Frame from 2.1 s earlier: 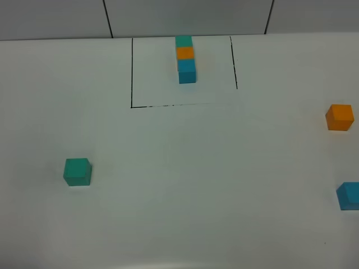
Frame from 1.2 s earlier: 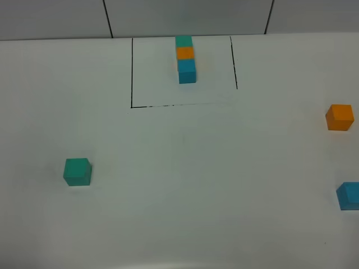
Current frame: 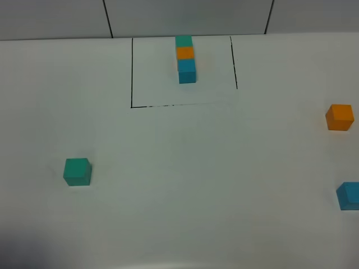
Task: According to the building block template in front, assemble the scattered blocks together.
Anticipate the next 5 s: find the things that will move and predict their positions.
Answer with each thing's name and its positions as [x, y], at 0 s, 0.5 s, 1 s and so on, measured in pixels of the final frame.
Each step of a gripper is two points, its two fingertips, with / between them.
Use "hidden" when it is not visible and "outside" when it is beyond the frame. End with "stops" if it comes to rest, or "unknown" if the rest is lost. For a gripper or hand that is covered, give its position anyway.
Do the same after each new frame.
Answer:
green cube: [78, 172] [78, 172] [78, 172] [78, 172] [78, 172] [77, 171] [95, 162] [134, 146] [174, 131] [198, 123] [206, 128]
left gripper: outside [34, 167]/[1, 170] [75, 159]/[20, 158] [103, 165]/[51, 164] [101, 182]/[51, 180] [92, 184]/[56, 181] [102, 175]/[82, 169] [138, 160]/[126, 148] [174, 145]/[170, 126] [196, 137]/[196, 115] [202, 142]/[203, 120]

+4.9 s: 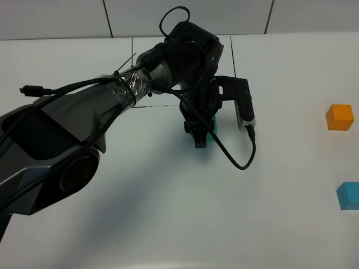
left gripper: [201, 142]/[203, 120] [203, 145]/[204, 122] [203, 149]/[205, 117] [207, 146]/[208, 109] [216, 111]/[208, 84] [182, 68]/[166, 56] [117, 47]/[73, 30] [56, 75]/[8, 67] [10, 92]/[0, 90] outside outside

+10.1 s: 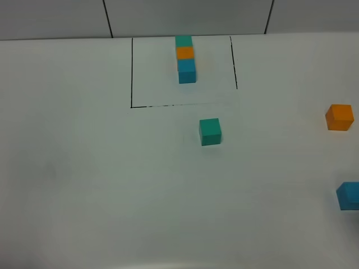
orange cube: [340, 117] [340, 117] [340, 117] [340, 117] [340, 117] [330, 119] [303, 123] [275, 128] [257, 128] [239, 128] [236, 129]
right gripper: outside [328, 117]/[358, 119] [319, 117]/[358, 119] [316, 121]/[358, 122] [317, 122]/[358, 123] [313, 126]/[347, 124] [297, 133]/[314, 122] [282, 141]/[282, 120] [266, 140]/[263, 120] [250, 140]/[245, 119] [246, 140]/[242, 120]

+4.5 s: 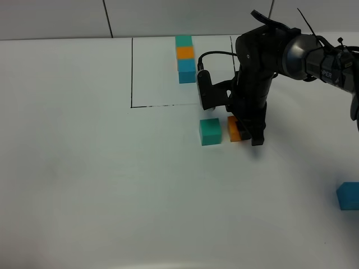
orange cube: [238, 128] [236, 129] [233, 129] [229, 131] stops
right gripper: [249, 140]/[245, 119] [246, 140]/[242, 120] [243, 141]/[239, 120] [237, 143]/[234, 121] [233, 145]/[231, 123] [232, 145]/[231, 123] [232, 150]/[231, 118] [243, 139]/[248, 107] [278, 153]/[290, 133] [321, 190]/[341, 182] [334, 202]/[358, 197]

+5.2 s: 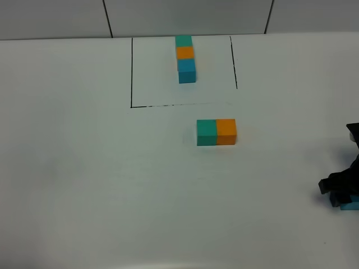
blue cube: [351, 196] [326, 165] [282, 137] [257, 129] [253, 129] [251, 129] [248, 129] [245, 131] [243, 131] [240, 130] [239, 129]
right gripper: [334, 206]/[358, 200] [319, 181]/[331, 161] [288, 153]/[288, 130] [267, 141]/[263, 120] [263, 142]/[259, 120] [259, 142]/[257, 120] [256, 143]/[254, 121] [252, 144]/[250, 122] [249, 145]/[247, 122] [245, 144]/[244, 122] [244, 146]/[242, 112]

